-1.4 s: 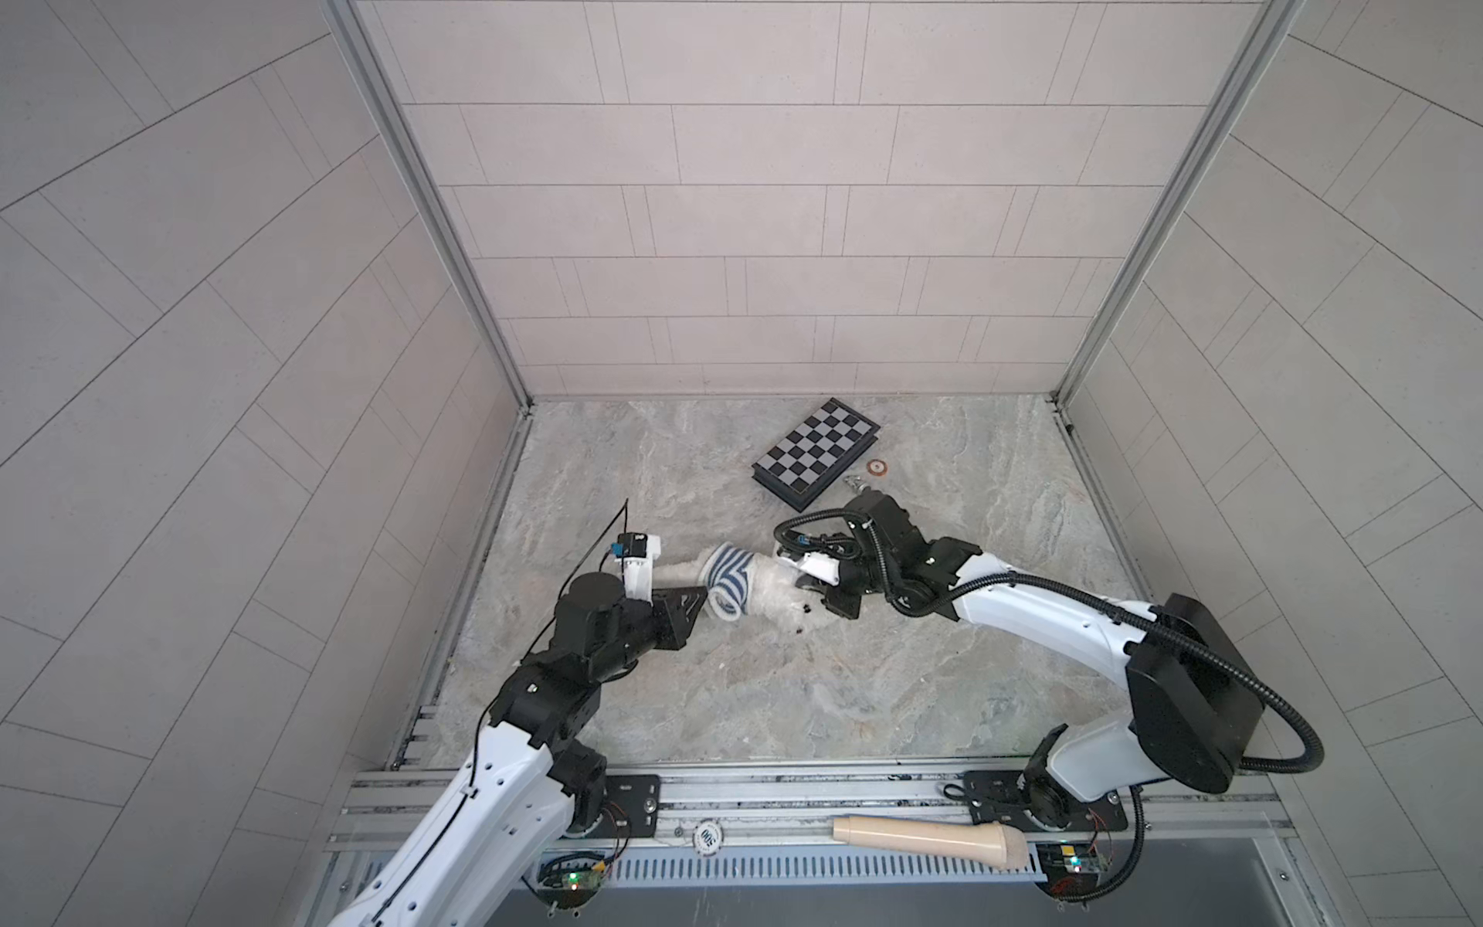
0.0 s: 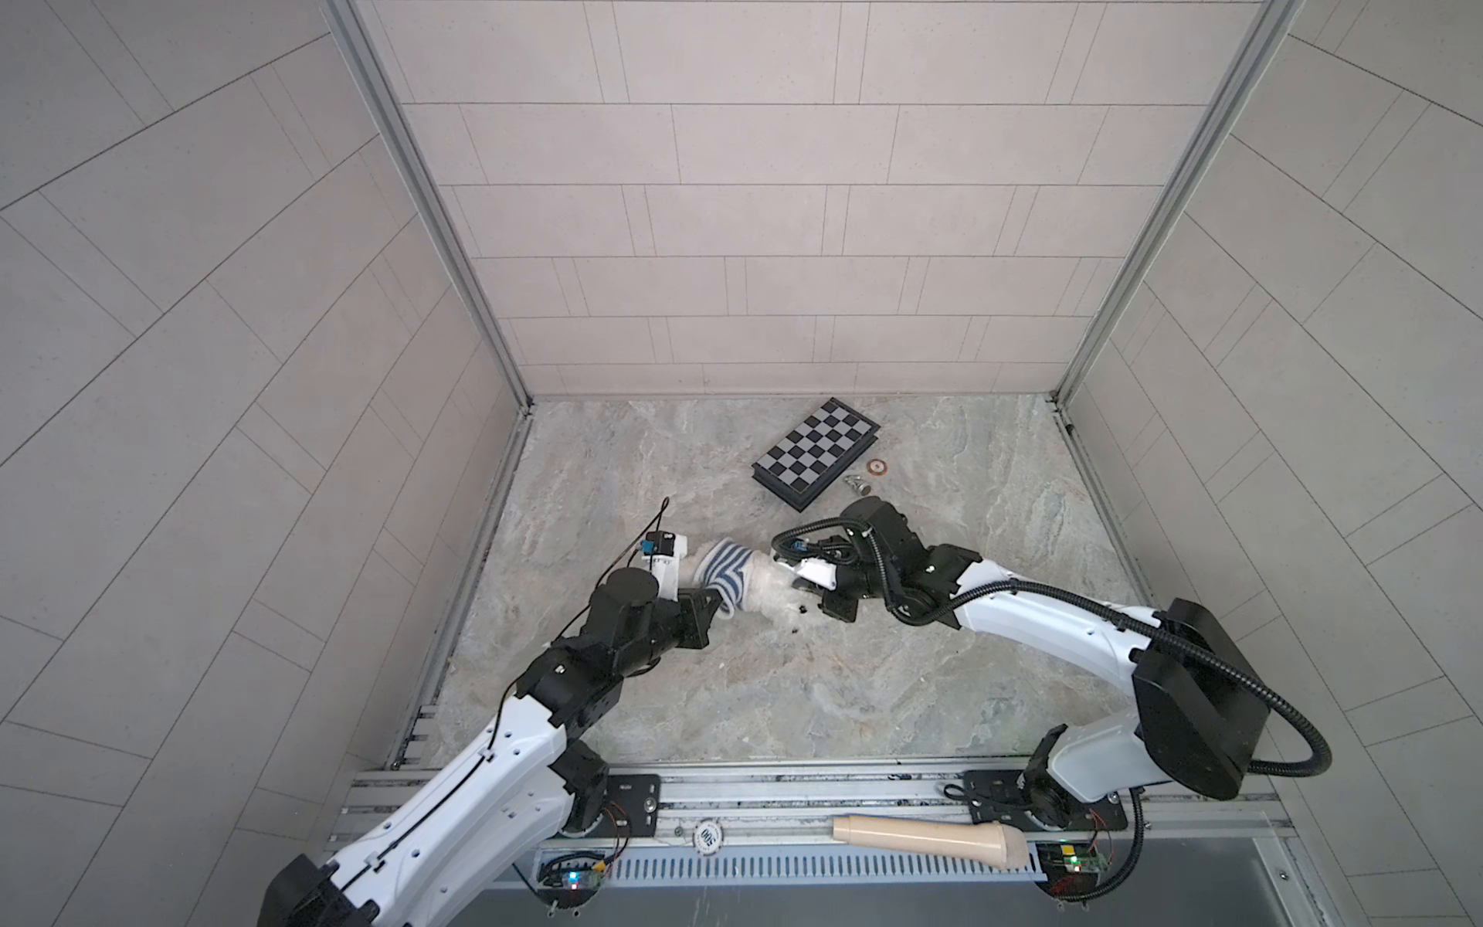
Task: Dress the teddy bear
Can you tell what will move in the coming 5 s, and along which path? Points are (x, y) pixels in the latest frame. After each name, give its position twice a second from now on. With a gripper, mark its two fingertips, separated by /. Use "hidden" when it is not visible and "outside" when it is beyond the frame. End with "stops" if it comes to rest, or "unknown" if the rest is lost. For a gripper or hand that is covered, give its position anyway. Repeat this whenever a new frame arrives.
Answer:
right gripper: (793, 584)/(781, 559) (791, 583)/(780, 559) (789, 582)/(779, 559) (788, 582)/(779, 559) (789, 586)/(780, 562) (790, 590)/(781, 565) (778, 596)/(777, 563) (762, 600)/(764, 565) (755, 596)/(755, 571) (755, 589)/(755, 575) (763, 581)/(763, 571)

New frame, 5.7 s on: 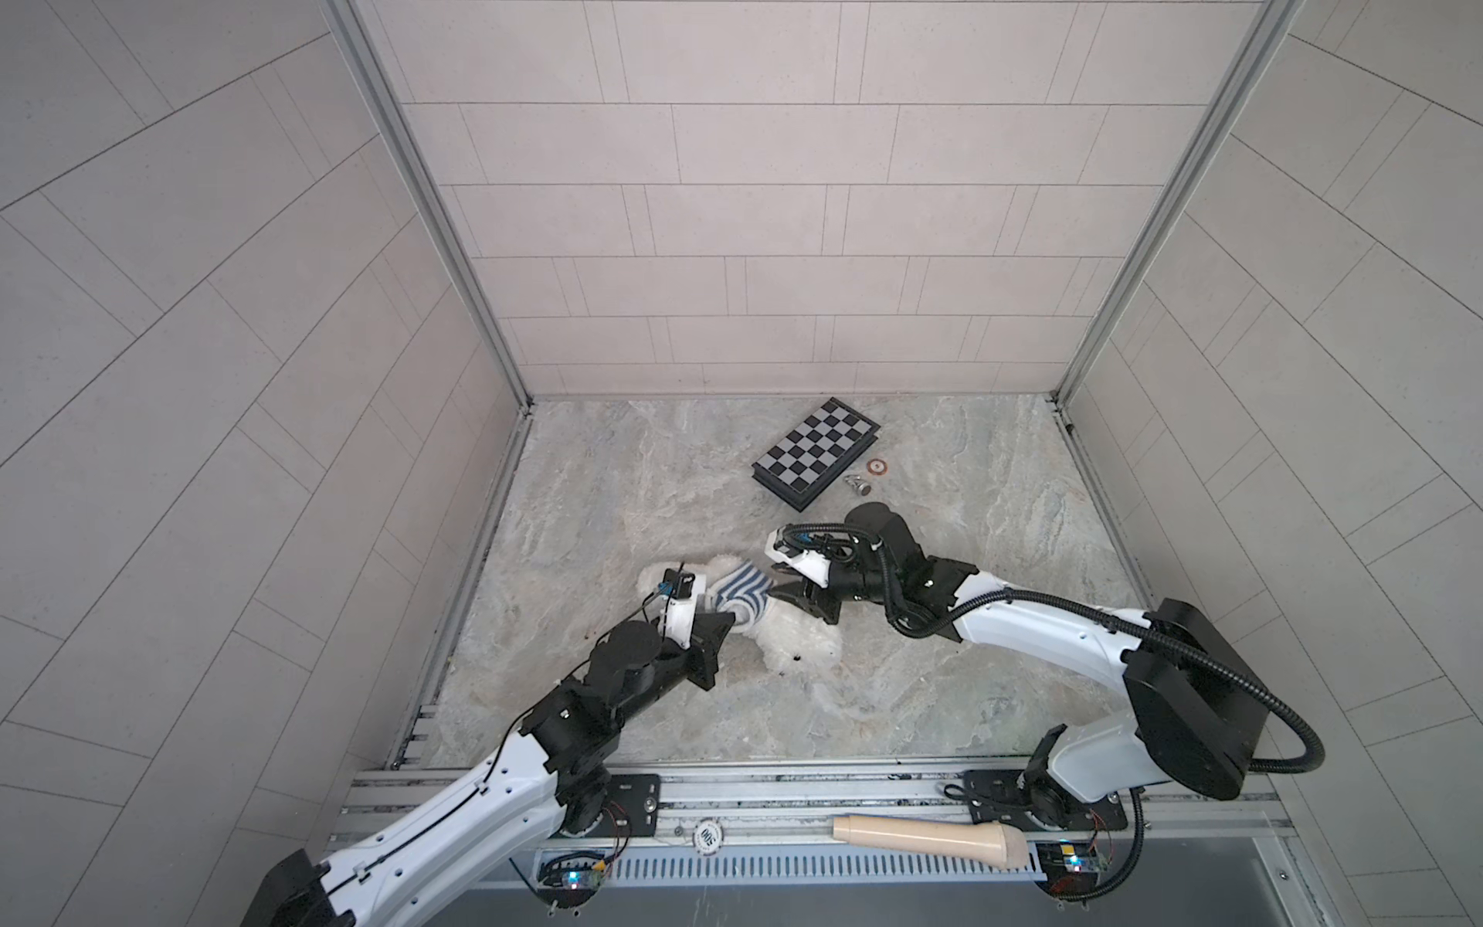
right gripper: (767, 591)/(767, 559) (742, 594)/(741, 567) (728, 591)/(723, 570) (731, 563)/(730, 552) (741, 547)/(741, 532) (749, 564)/(745, 537) (750, 595)/(749, 563) (749, 611)/(751, 585) (753, 603)/(756, 594) (761, 595)/(765, 579) (769, 582)/(778, 550)

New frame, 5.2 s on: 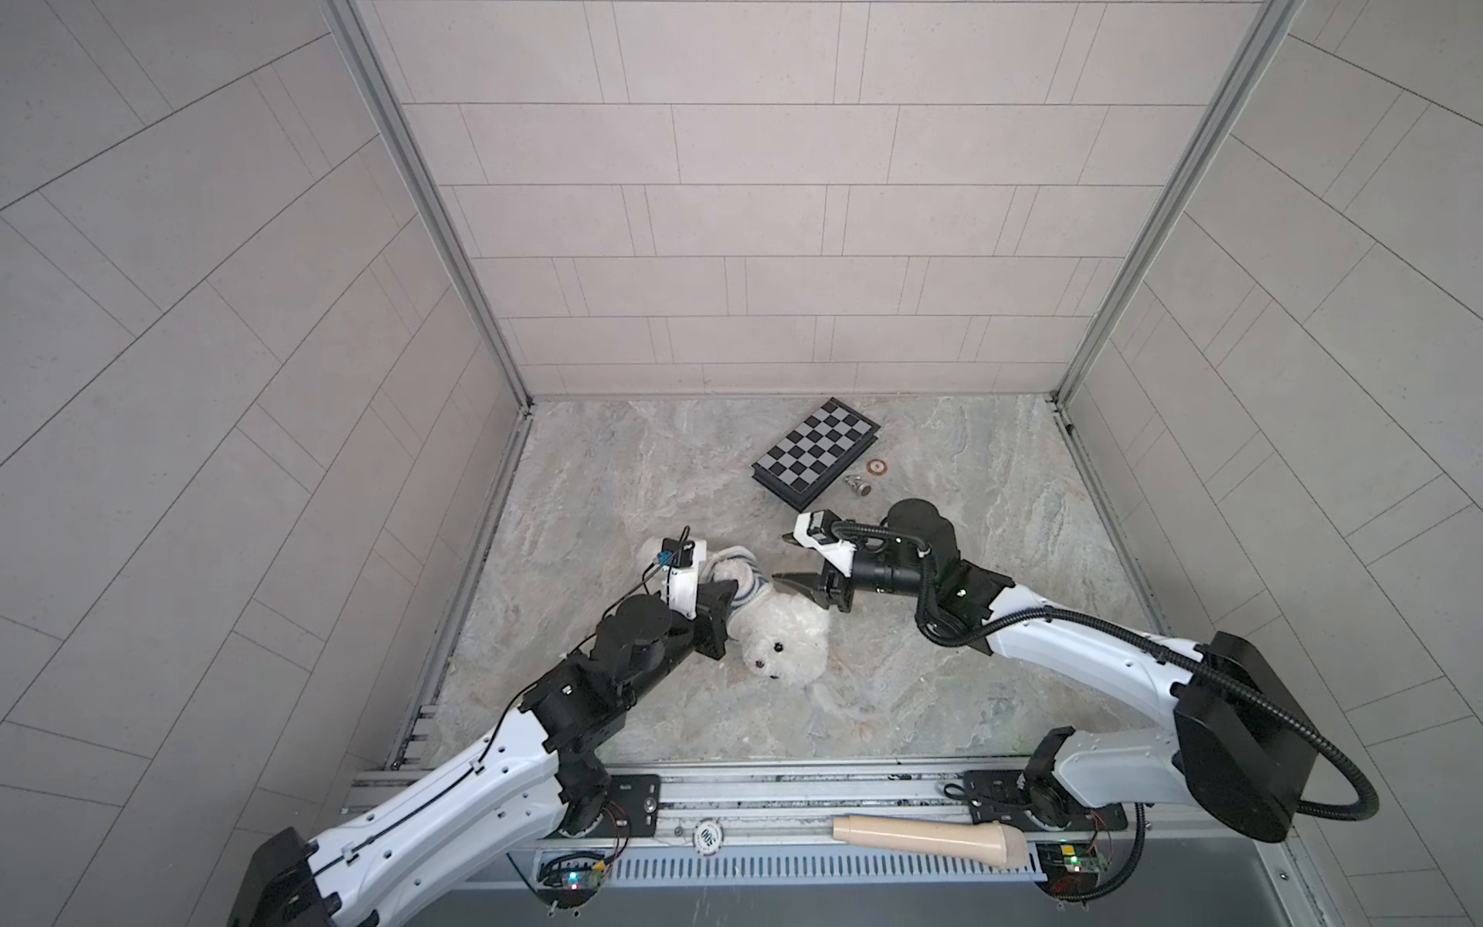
blue and white striped sweater: (735, 577) (744, 584) (744, 581) (741, 578) (739, 579) (740, 579) (753, 601) (751, 608) (751, 615) stops
left gripper: (735, 579)/(737, 586) (746, 583)/(748, 590) (751, 583)/(753, 590) (747, 581)/(749, 588) (741, 579)/(744, 586) (738, 576)/(740, 582) (753, 587)/(756, 594) (755, 600)/(757, 607) (755, 608)/(758, 615) (736, 607)/(748, 618) (725, 606)/(739, 619)
right gripper: (772, 577)/(783, 538) (767, 594)/(773, 555) (757, 592)/(764, 566) (760, 595)/(767, 571) (768, 600)/(775, 567) (782, 591)/(788, 556) (760, 590)/(764, 560) (758, 608)/(753, 578) (756, 612)/(749, 587) (761, 610)/(757, 597) (765, 610)/(764, 600)

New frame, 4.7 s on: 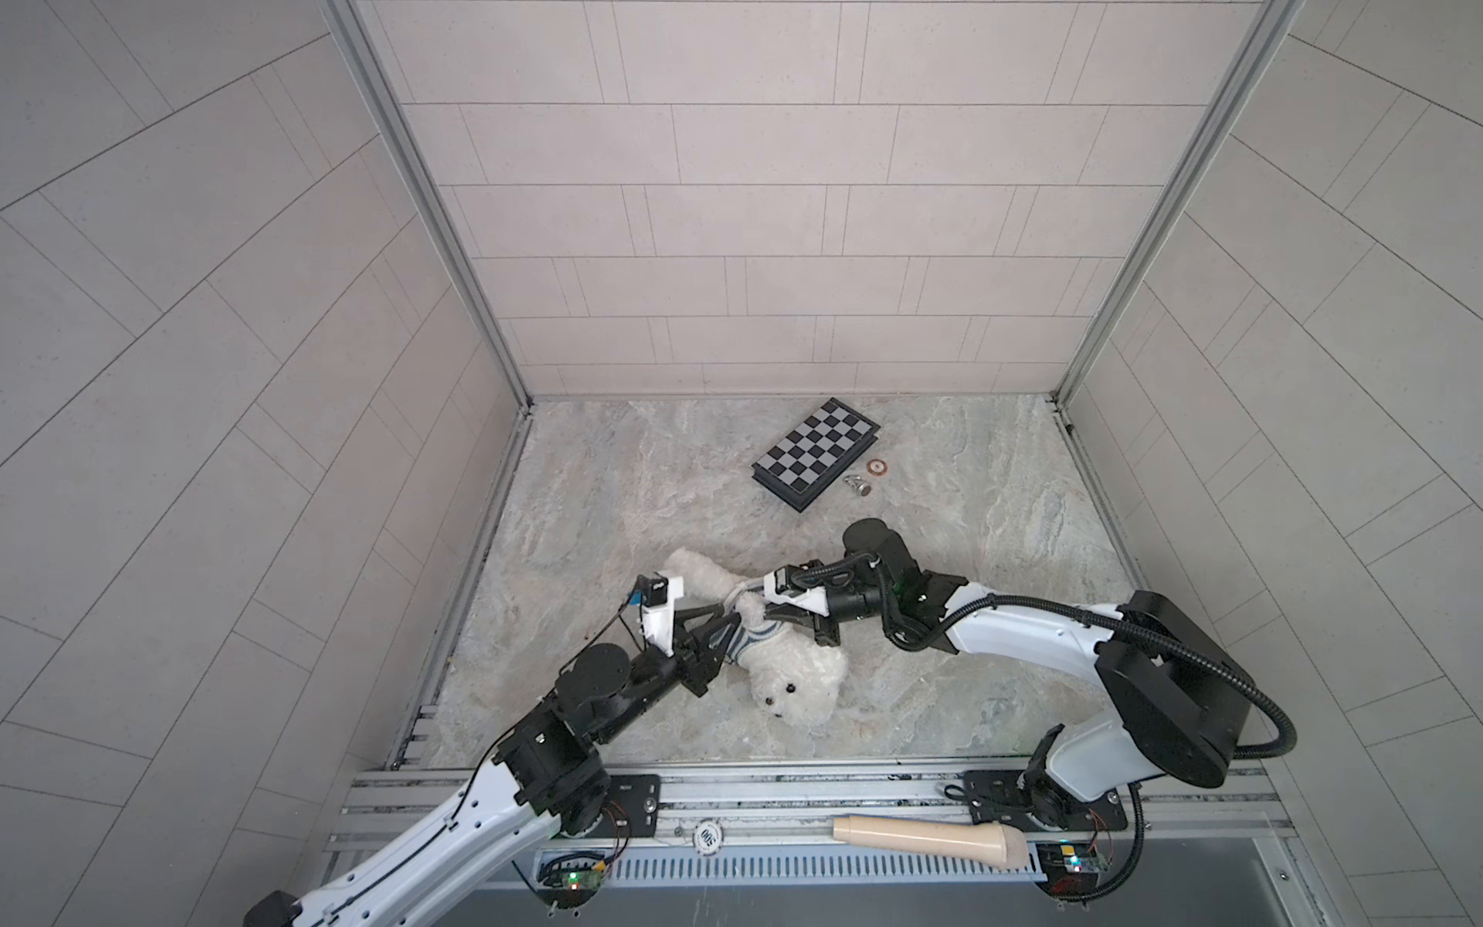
white teddy bear: (758, 637) (760, 637) (761, 637) (758, 630) (756, 622) (763, 616) (771, 621) (779, 626) (781, 620) (755, 585) (750, 562)
blue and white striped sweater: (751, 621) (751, 620) (751, 619) (747, 611) (746, 608) (752, 603) (762, 604) (769, 607) (764, 607) (738, 578) (736, 561)
left gripper: (723, 605)/(741, 619) (727, 607)/(738, 619) (730, 608)/(733, 618) (724, 602)/(727, 611) (723, 597)/(725, 606) (714, 602)/(725, 611) (733, 601)/(752, 613) (764, 596)/(776, 607) (762, 588)/(766, 596) (736, 551)/(738, 558) (726, 531)/(729, 538)
right gripper: (765, 610)/(762, 600) (766, 610)/(765, 600) (767, 610)/(767, 600) (773, 606)/(773, 597) (768, 592)/(770, 583) (773, 589)/(771, 576) (779, 594)/(774, 580) (783, 601)/(776, 584) (787, 599)/(787, 565) (827, 587)/(838, 546) (838, 608)/(849, 557)

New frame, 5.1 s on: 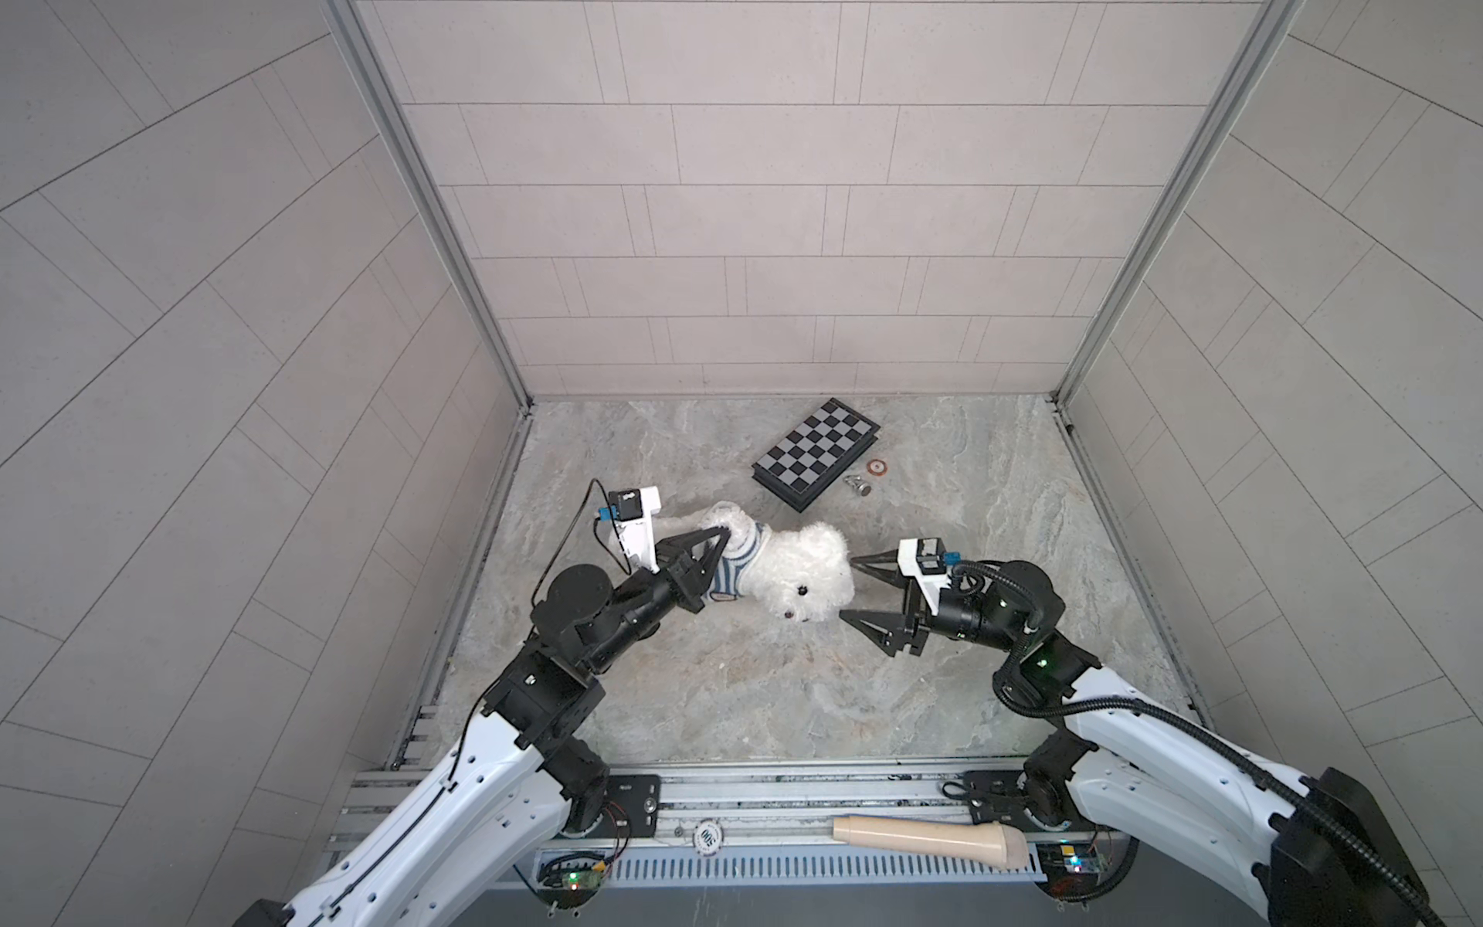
left gripper: (725, 528)/(728, 535) (727, 523)/(729, 530) (722, 528)/(731, 535) (716, 553)/(745, 561) (714, 549)/(752, 564) (725, 542)/(765, 563) (769, 542)/(806, 563) (788, 538)/(793, 545) (765, 516)/(769, 523) (743, 500)/(747, 507) (734, 509)/(736, 516)
right gripper: (839, 614)/(848, 561) (823, 606)/(842, 565) (827, 587)/(839, 577) (835, 573)/(839, 565) (829, 576)/(830, 565) (825, 572)/(825, 561) (820, 577)/(820, 565) (816, 563)/(816, 552) (827, 566)/(838, 539) (835, 570)/(854, 528) (828, 576)/(842, 525)

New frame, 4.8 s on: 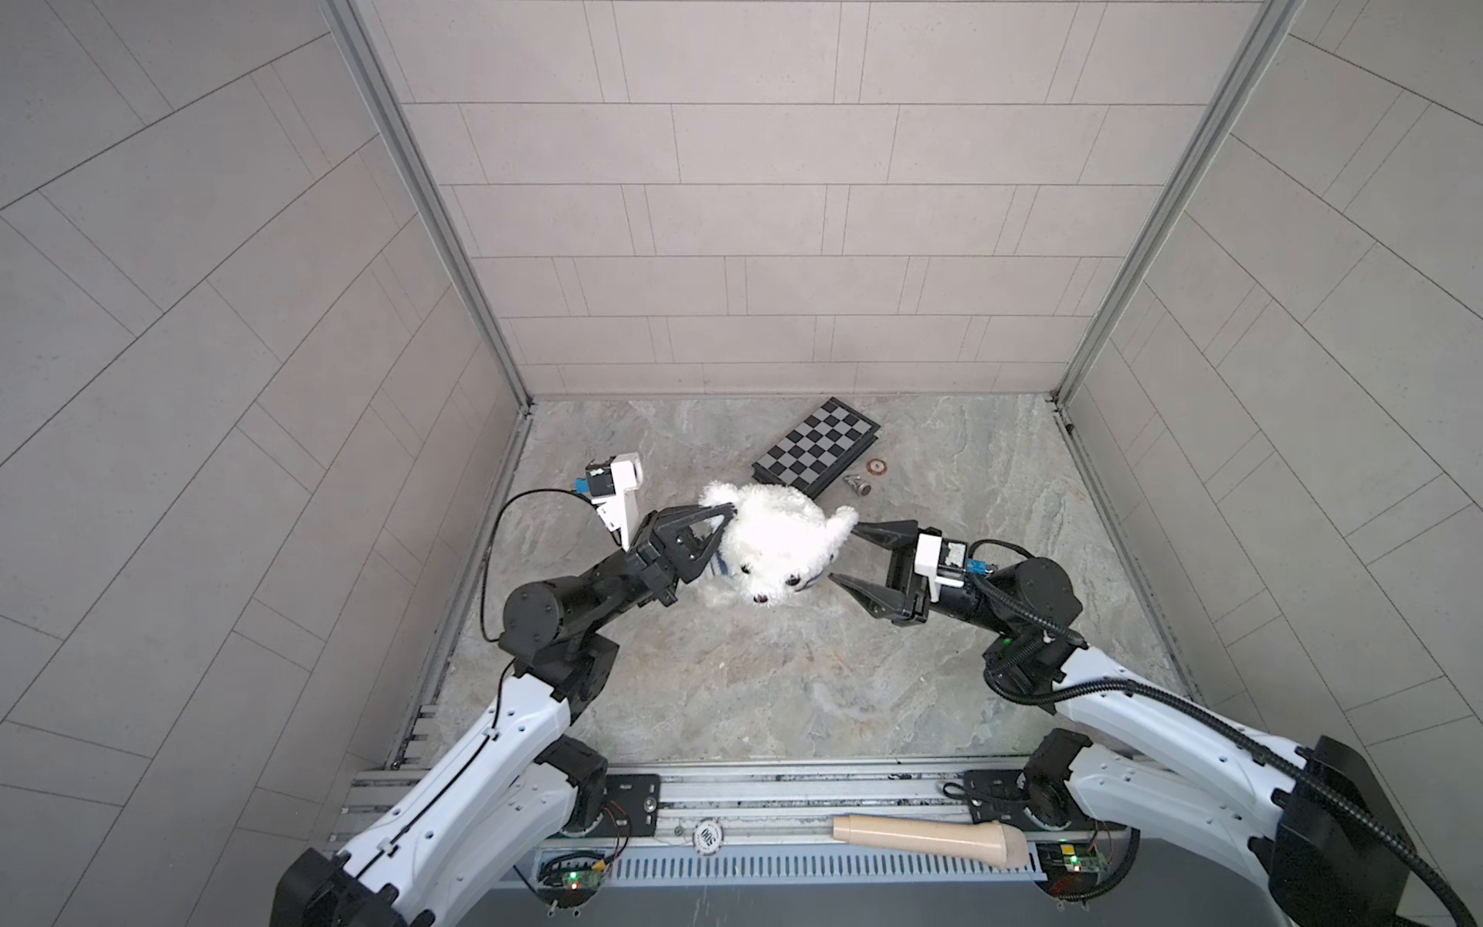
white teddy bear: (772, 547) (781, 556) (786, 563) (804, 570) (814, 575) (824, 580) (830, 585) (830, 587) (821, 587) stops
blue and white striped sweater: (755, 565) (772, 577) (799, 593) (839, 593) (847, 592) (854, 593) (857, 603) (854, 608) (841, 601) (827, 592) (825, 591)
left gripper: (732, 505)/(735, 512) (737, 514)/(739, 521) (732, 512)/(728, 531) (725, 547)/(728, 561) (739, 548)/(761, 576) (755, 549)/(791, 586) (773, 550)/(800, 576) (779, 554)/(791, 568) (770, 556)/(776, 564) (756, 562)/(760, 569) (751, 565)/(756, 572)
right gripper: (830, 575)/(850, 528) (825, 577)/(830, 519) (820, 554)/(834, 538) (811, 556)/(818, 542) (810, 563)/(813, 547) (809, 568)/(809, 552) (808, 570)/(809, 552) (805, 570)/(809, 552) (802, 572)/(810, 545) (833, 565)/(846, 531) (837, 589)/(850, 560)

